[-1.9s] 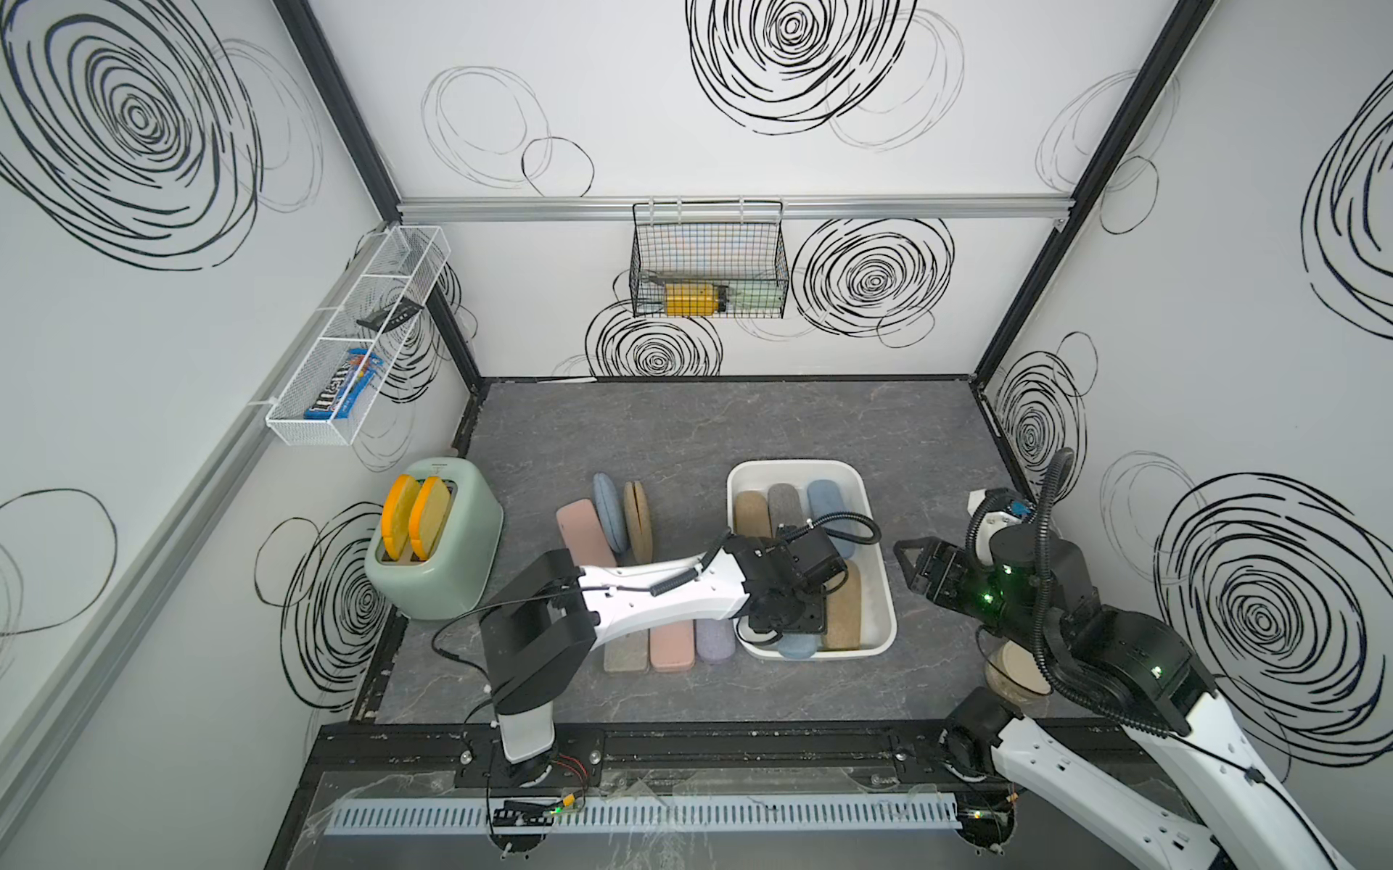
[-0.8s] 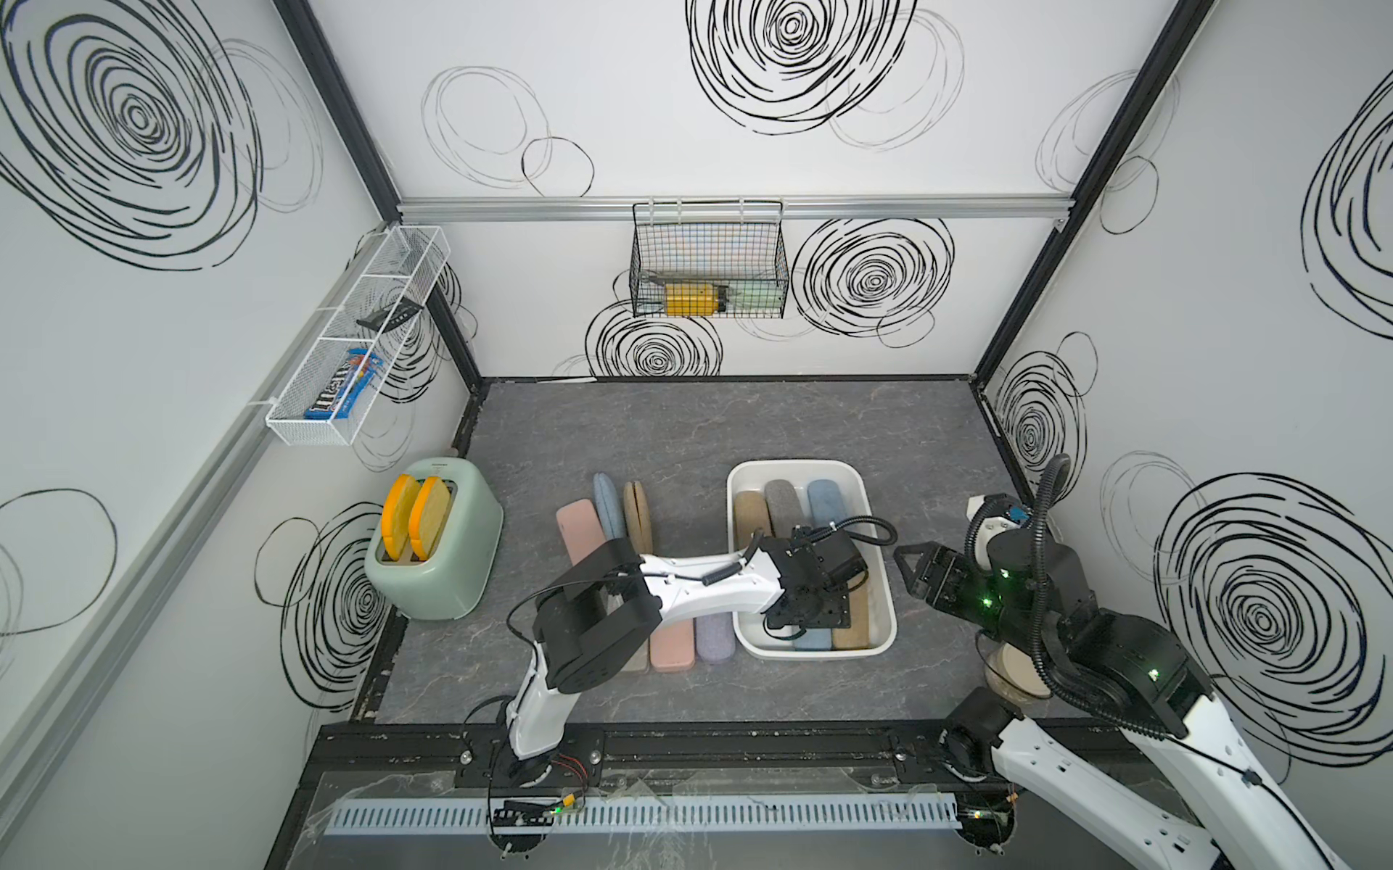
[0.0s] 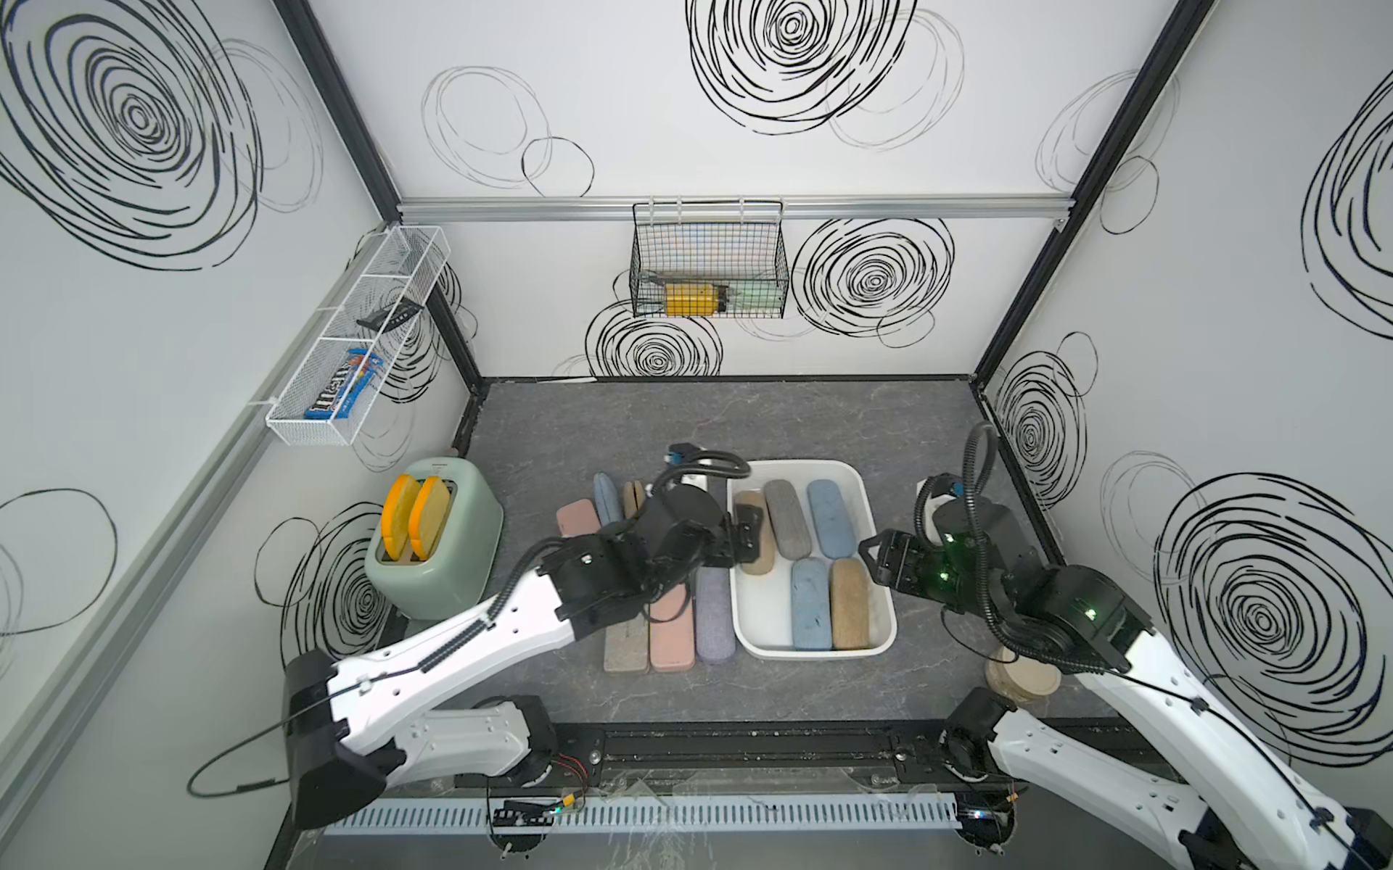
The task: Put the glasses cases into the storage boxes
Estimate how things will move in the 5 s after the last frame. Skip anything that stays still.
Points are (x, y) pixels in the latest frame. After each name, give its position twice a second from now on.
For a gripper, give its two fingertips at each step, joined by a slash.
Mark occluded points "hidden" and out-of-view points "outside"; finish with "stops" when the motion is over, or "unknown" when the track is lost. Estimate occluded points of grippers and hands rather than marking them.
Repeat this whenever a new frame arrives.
tan oval glasses case: (638, 522) (638, 522) (638, 522) (641, 521) (644, 520) (651, 517) (673, 500) (747, 561) (777, 595) (777, 612) (775, 609)
left gripper: (747, 513)/(749, 552) (646, 512)/(657, 544) (572, 509)/(588, 535) (577, 510)/(592, 537) (582, 511)/(597, 538) (586, 511)/(601, 539) (588, 513)/(603, 539) (594, 515)/(608, 543) stops
right gripper: (860, 544)/(875, 581) (737, 541)/(748, 574) (642, 520)/(651, 552) (639, 517)/(653, 543) (636, 515)/(655, 534) (638, 511)/(662, 525) (664, 498)/(686, 515) (743, 554)/(763, 575) (775, 585)/(796, 607) stops

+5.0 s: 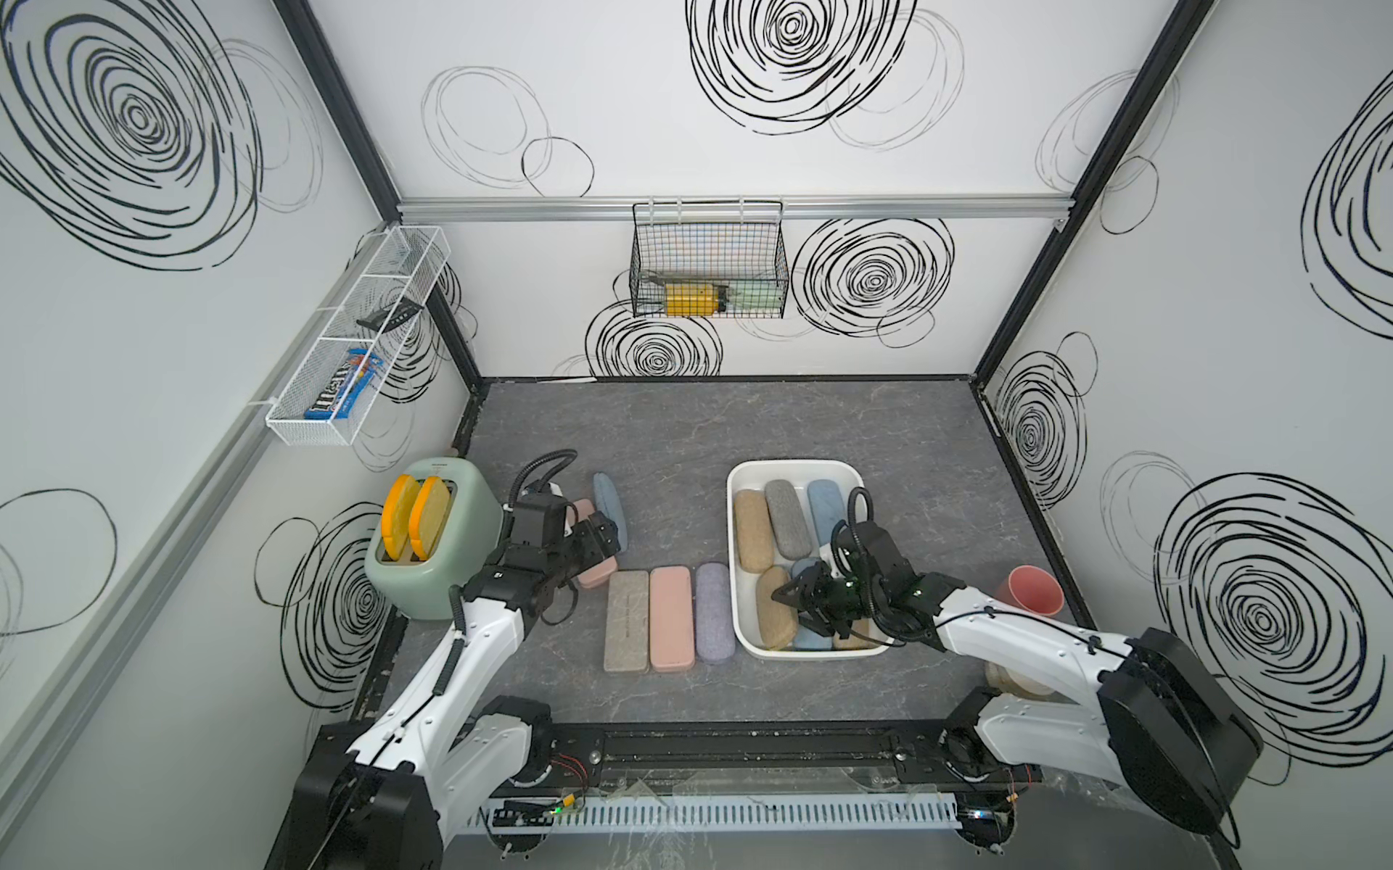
blue oval glasses case: (609, 513) (609, 513) (609, 513) (609, 513) (609, 513) (609, 513) (609, 513) (613, 512) (629, 507) (649, 500) (650, 502)
left gripper: (601, 520)/(616, 548) (605, 520)/(621, 550) (608, 521)/(624, 550) (609, 522)/(625, 550) (609, 522)/(625, 550) (598, 520)/(614, 547) (570, 513)/(588, 539) (580, 500)/(606, 514) (611, 505)/(643, 499) (636, 503)/(669, 481) (640, 498)/(678, 477)
right gripper: (773, 594)/(797, 616) (770, 581)/(783, 598) (756, 576)/(770, 593) (759, 579)/(775, 596) (782, 585)/(793, 601) (785, 579)/(800, 598) (790, 557)/(814, 585) (799, 562)/(824, 594) (810, 562)/(836, 595) stops

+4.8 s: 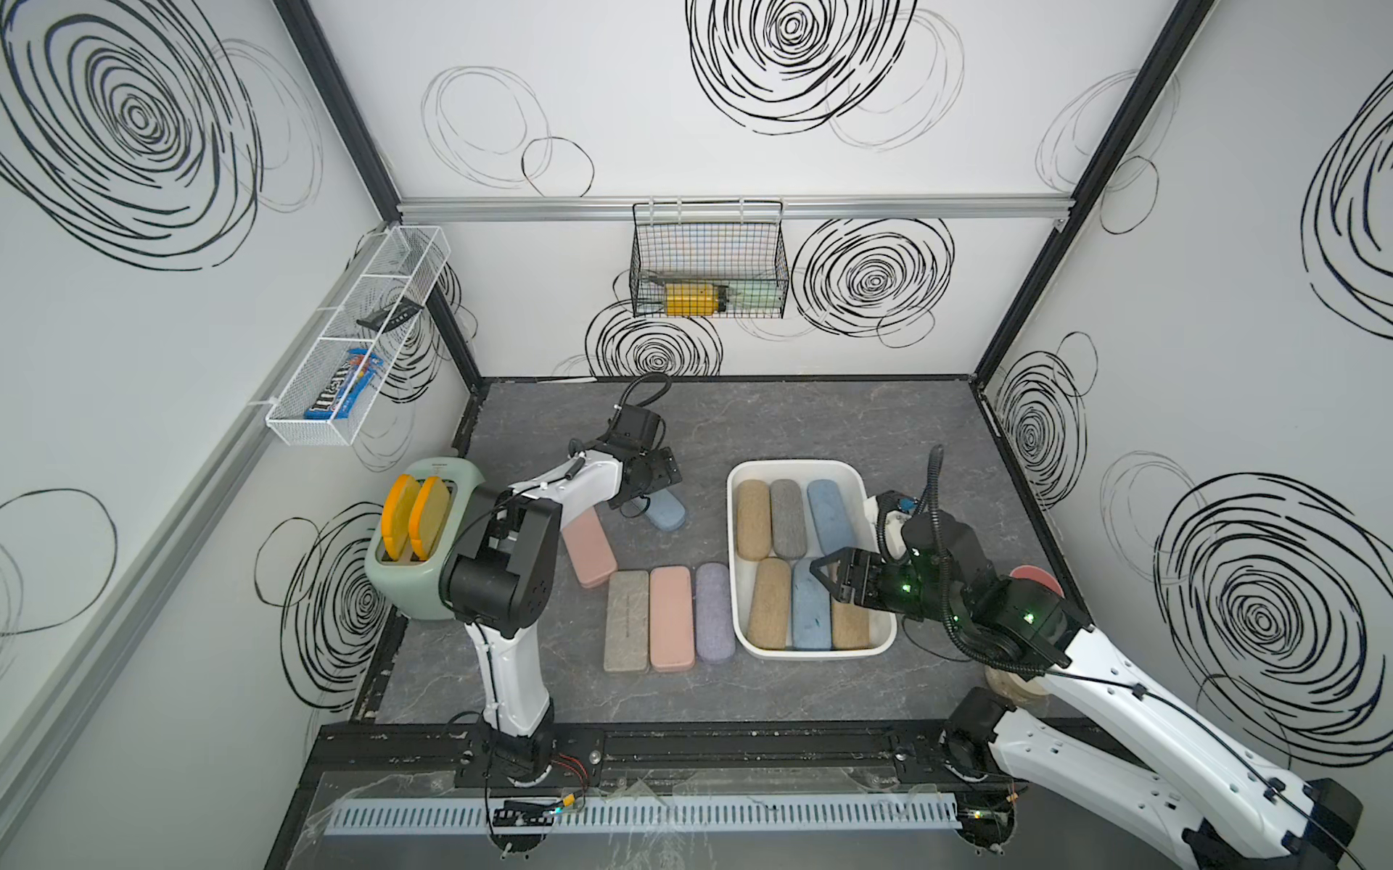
blue oval glasses case: (651, 500) (649, 506) (647, 509) (645, 505) (646, 505) (642, 503) (648, 499) (733, 518) (770, 522) stops
left gripper: (638, 500)/(675, 474) (643, 493)/(684, 484) (639, 495)/(682, 493) (634, 503)/(681, 509) (626, 505)/(670, 509) (622, 505)/(667, 510) (626, 502)/(670, 507) (713, 532)/(757, 538) (749, 536)/(791, 541) (749, 526)/(792, 531) (747, 523)/(799, 527)
right gripper: (812, 565)/(836, 598) (806, 569)/(832, 602) (803, 568)/(830, 602) (801, 564)/(829, 599) (806, 563)/(834, 598) (810, 564)/(839, 601) (813, 565)/(841, 602) (824, 559)/(850, 596) (845, 562)/(875, 604) (858, 565)/(889, 612) (862, 565)/(893, 613)

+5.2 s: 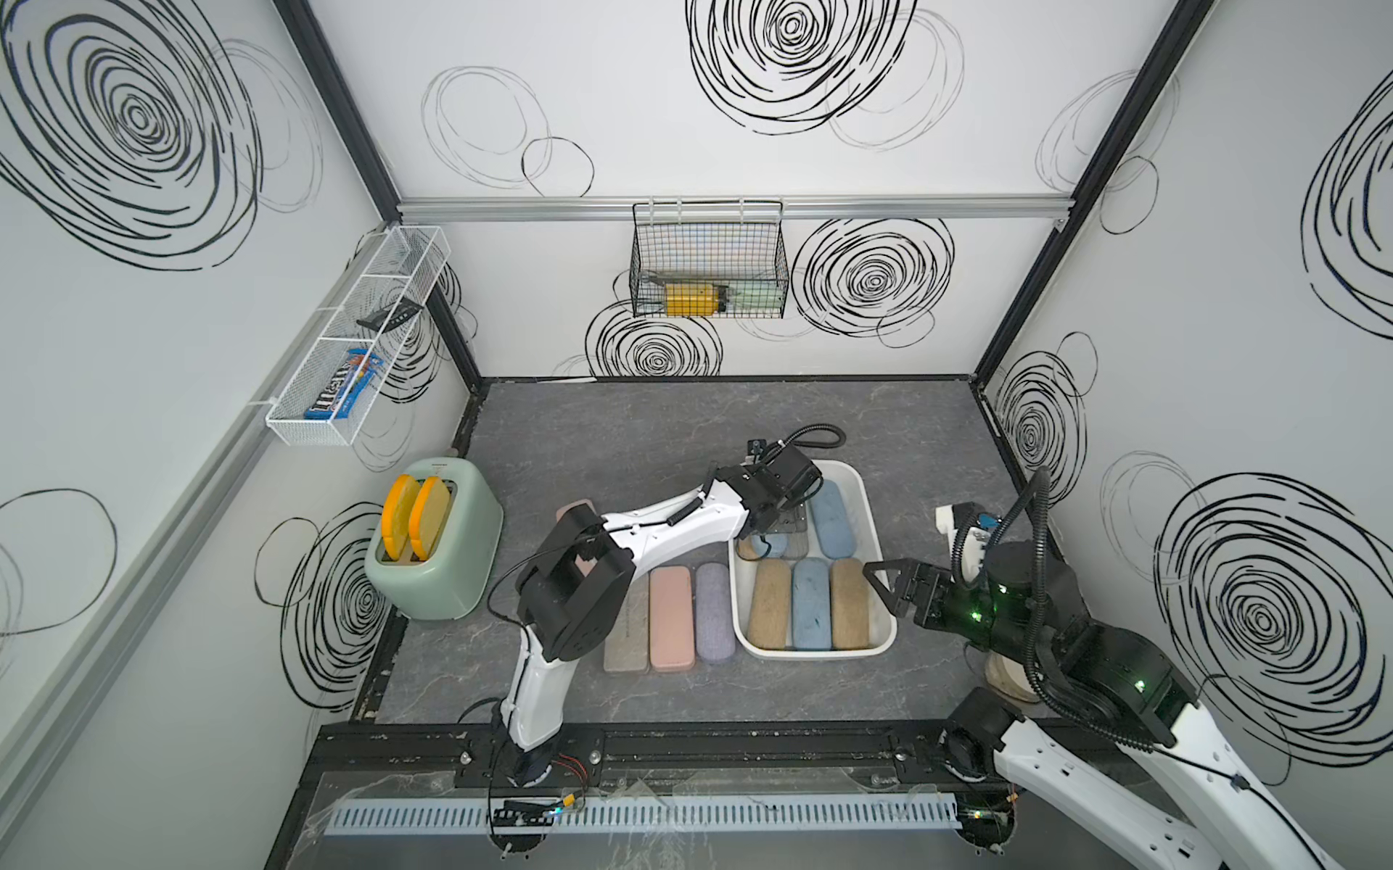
gray rectangular glasses case: (627, 620) (627, 620) (627, 620) (627, 620) (627, 620) (615, 615) (614, 609) (670, 577) (799, 520) (826, 510) (808, 514)
left gripper: (747, 522)/(803, 526) (675, 460)/(680, 497) (584, 507)/(600, 541) (568, 507)/(586, 538) (553, 507)/(572, 535) (553, 508)/(572, 537) (553, 509)/(572, 537) (556, 511)/(575, 539) (565, 512)/(583, 540) stops
right gripper: (864, 565)/(895, 613) (789, 581)/(816, 620) (655, 612)/(666, 651) (622, 618)/(632, 658) (588, 624)/(599, 666) (581, 631)/(620, 641) (590, 627)/(633, 626) (651, 589)/(689, 597) (779, 536)/(817, 547) (806, 525)/(846, 531) (788, 523)/(828, 527)

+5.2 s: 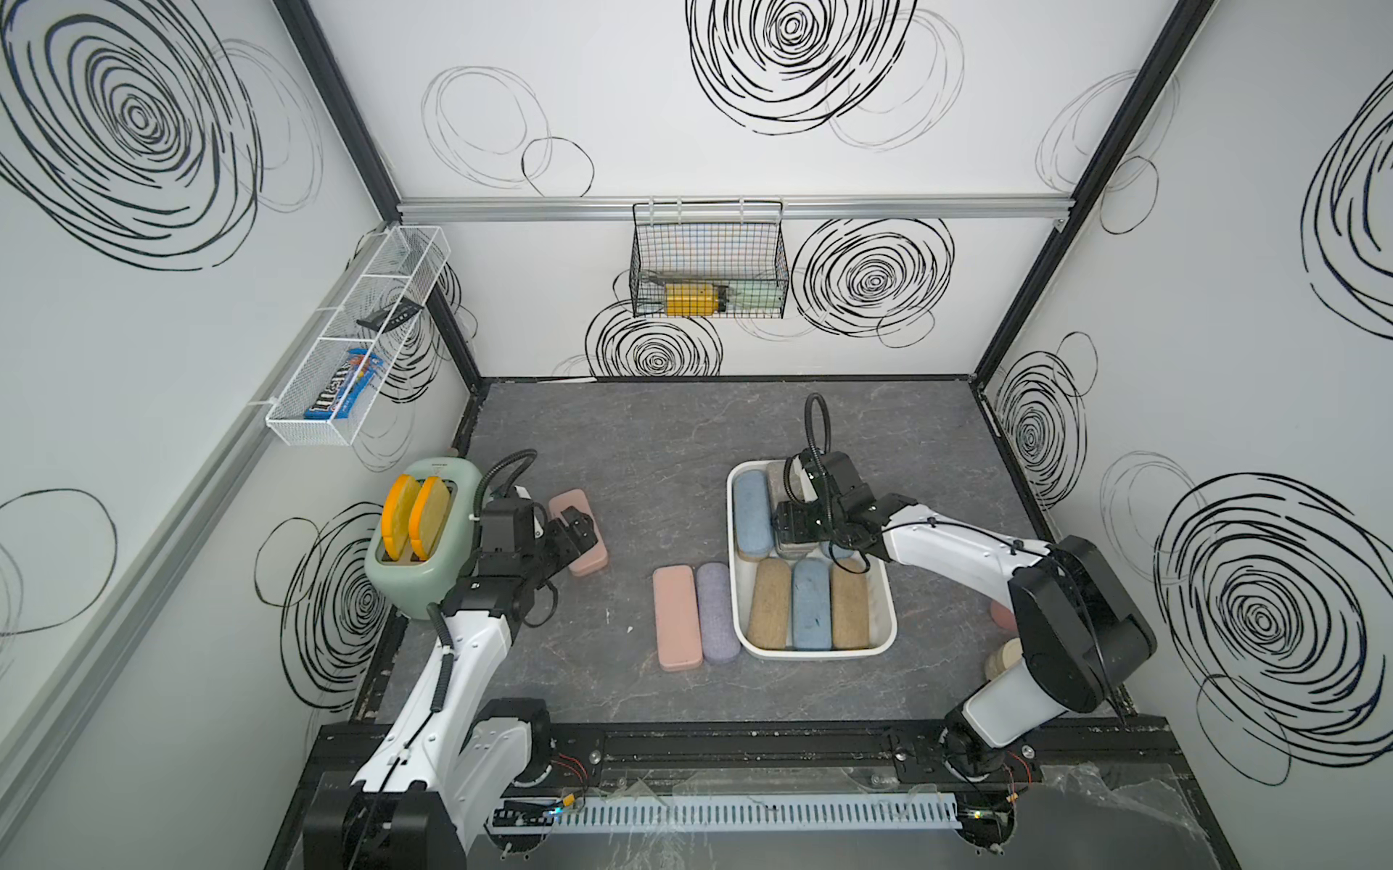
left gripper: (572, 511)/(592, 542) (577, 513)/(596, 542) (619, 531)/(631, 565) (696, 592)/(697, 631) (695, 596)/(699, 635) (696, 596)/(701, 635) (714, 587)/(718, 624) (716, 591)/(722, 624) (688, 575)/(694, 610) (710, 595)/(717, 631) (718, 588)/(730, 625)
right gripper: (777, 520)/(818, 524) (773, 516)/(818, 520) (777, 496)/(809, 514) (793, 512)/(808, 546) (813, 529)/(826, 564) (818, 533)/(831, 568) (821, 537)/(834, 572) stops

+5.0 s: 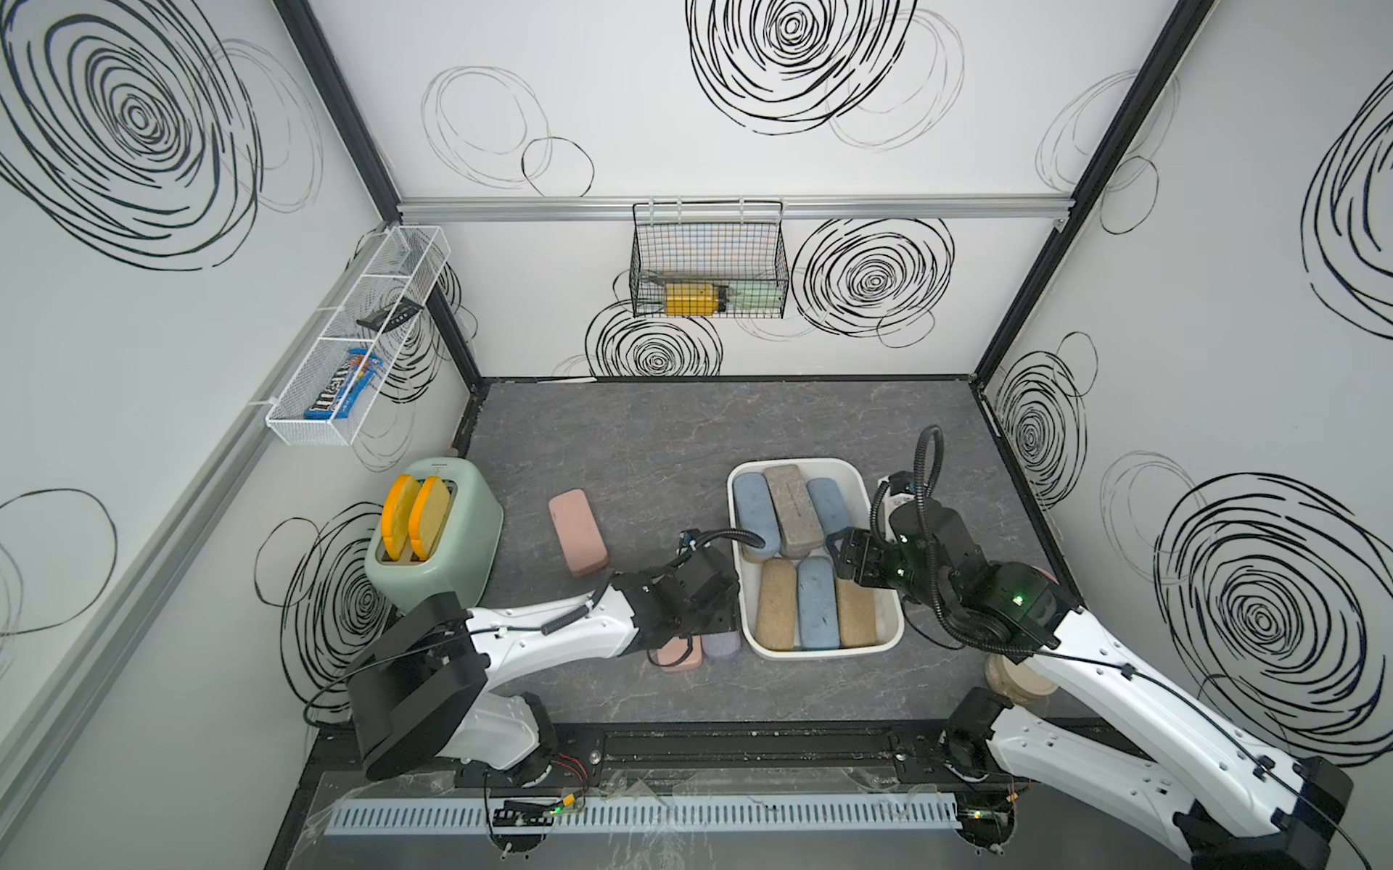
purple glasses case: (718, 611) (720, 609) (720, 607) (715, 589) (728, 552) (779, 523) (841, 512) stops
left gripper: (718, 587)/(731, 624) (705, 609)/(744, 613) (701, 613)/(742, 618) (695, 595)/(739, 600) (708, 562)/(750, 565) (759, 533)/(801, 535) (823, 516)/(866, 518) (823, 515)/(864, 515) (813, 506)/(857, 506) (799, 499)/(853, 501) (634, 451)/(654, 484)
right gripper: (827, 539)/(840, 576) (831, 539)/(844, 576) (838, 542)/(851, 579) (880, 533)/(871, 564) (869, 545)/(856, 575) (877, 539)/(872, 573) (911, 519)/(918, 554) (906, 524)/(916, 560) (901, 525)/(914, 564) (893, 528)/(909, 568) (811, 559)/(834, 598)

